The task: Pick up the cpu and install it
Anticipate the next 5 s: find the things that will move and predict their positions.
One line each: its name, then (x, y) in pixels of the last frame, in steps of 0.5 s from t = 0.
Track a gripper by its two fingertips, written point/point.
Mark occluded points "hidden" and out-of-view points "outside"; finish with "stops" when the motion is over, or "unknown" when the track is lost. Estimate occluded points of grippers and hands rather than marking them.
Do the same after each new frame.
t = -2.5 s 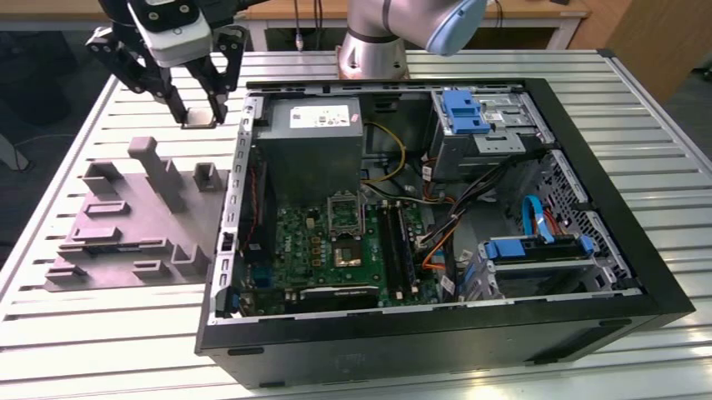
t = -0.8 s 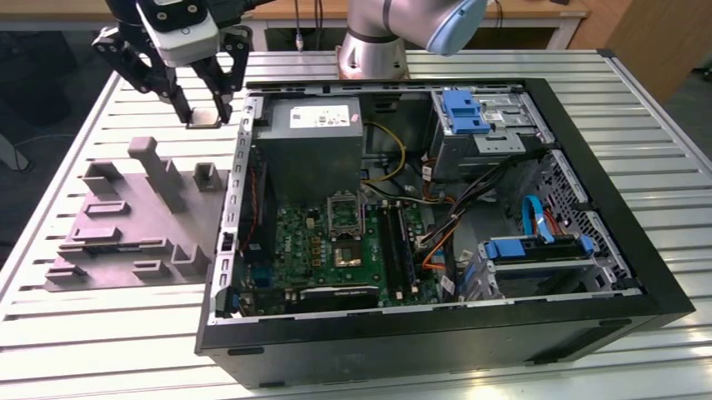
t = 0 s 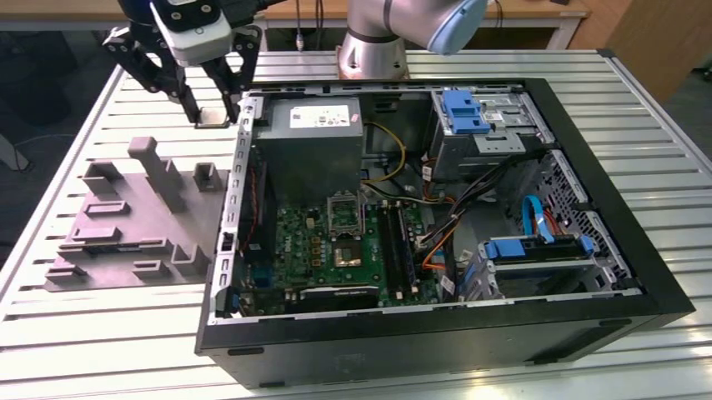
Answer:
silver CPU chip: (212, 118) (217, 118) (222, 118) (222, 121) (223, 122) (229, 122) (239, 122) (247, 122) (255, 122) (262, 122) (271, 122)
gripper: (236, 121)/(202, 123) (245, 121)/(211, 122) (245, 121)/(211, 122) (244, 125)/(210, 126) (245, 126)/(211, 128) (251, 126)/(217, 128) (261, 126)/(226, 127) (262, 126)/(227, 127) (270, 126)/(236, 127) (281, 126)/(247, 127) (292, 125)/(258, 126)

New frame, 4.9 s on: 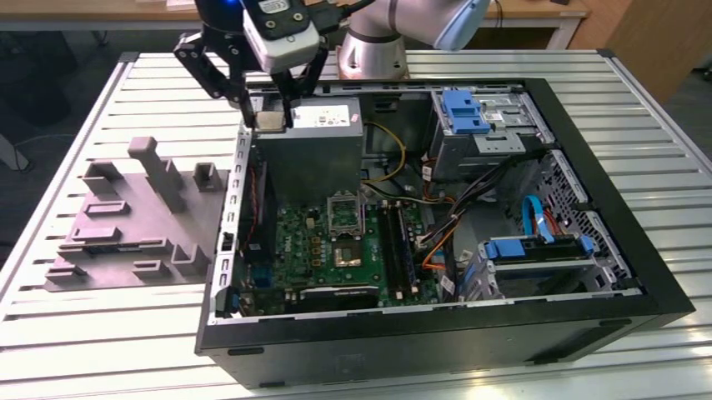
silver CPU chip: (269, 122) (280, 122) (295, 122) (308, 122) (310, 122) (311, 123) (311, 124) (319, 126) (328, 127) (332, 127) (335, 127)
gripper: (290, 125)/(256, 127) (302, 125)/(268, 126) (316, 125)/(282, 126) (328, 124)/(295, 125) (330, 124)/(297, 125) (330, 124)/(297, 125) (331, 127)/(297, 128) (335, 129)/(301, 130) (349, 129)/(316, 130) (356, 129)/(323, 130) (357, 130)/(323, 131)

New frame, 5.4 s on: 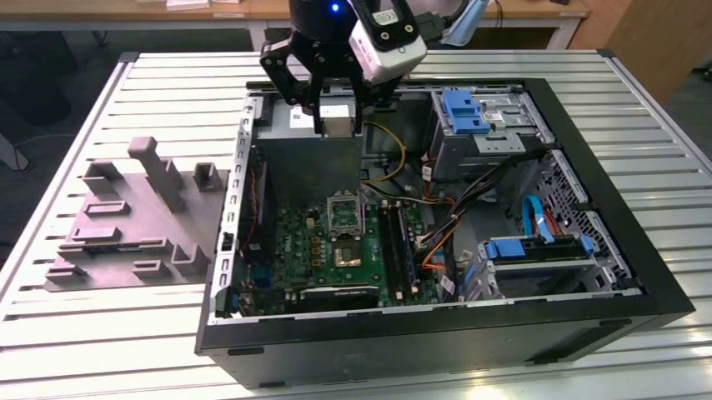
silver CPU chip: (338, 128) (338, 128) (338, 128) (338, 129) (338, 134) (338, 138) (338, 143) (338, 146) (338, 146) (338, 148) (339, 153)
gripper: (357, 130)/(323, 131) (357, 130)/(323, 131) (357, 130)/(323, 132) (356, 131)/(323, 132) (356, 137)/(323, 138) (356, 144)/(323, 145) (356, 148)/(323, 149) (356, 148)/(324, 149) (356, 149)/(323, 149) (357, 151)/(324, 152) (356, 155)/(324, 157)

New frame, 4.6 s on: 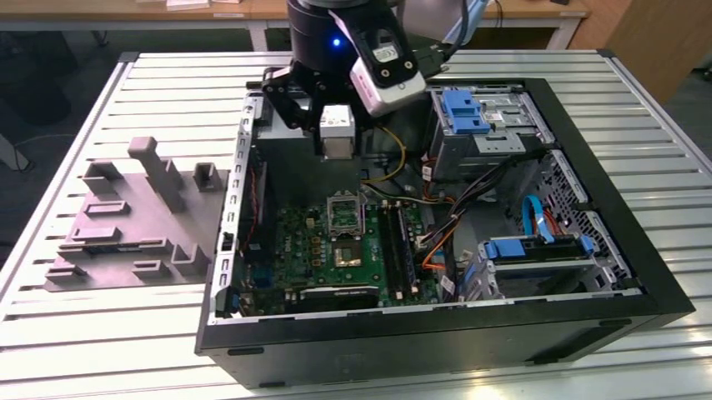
silver CPU chip: (338, 149) (339, 154) (339, 159) (339, 164) (339, 168) (339, 169) (339, 170) (339, 173) (339, 177) (340, 180) (340, 183)
gripper: (357, 152)/(324, 153) (356, 156)/(324, 158) (357, 164)/(324, 166) (357, 169)/(325, 171) (357, 172)/(325, 174) (357, 172)/(325, 174) (357, 173)/(325, 175) (357, 176)/(325, 178) (357, 181)/(325, 183) (358, 187)/(326, 189) (358, 188)/(326, 191)

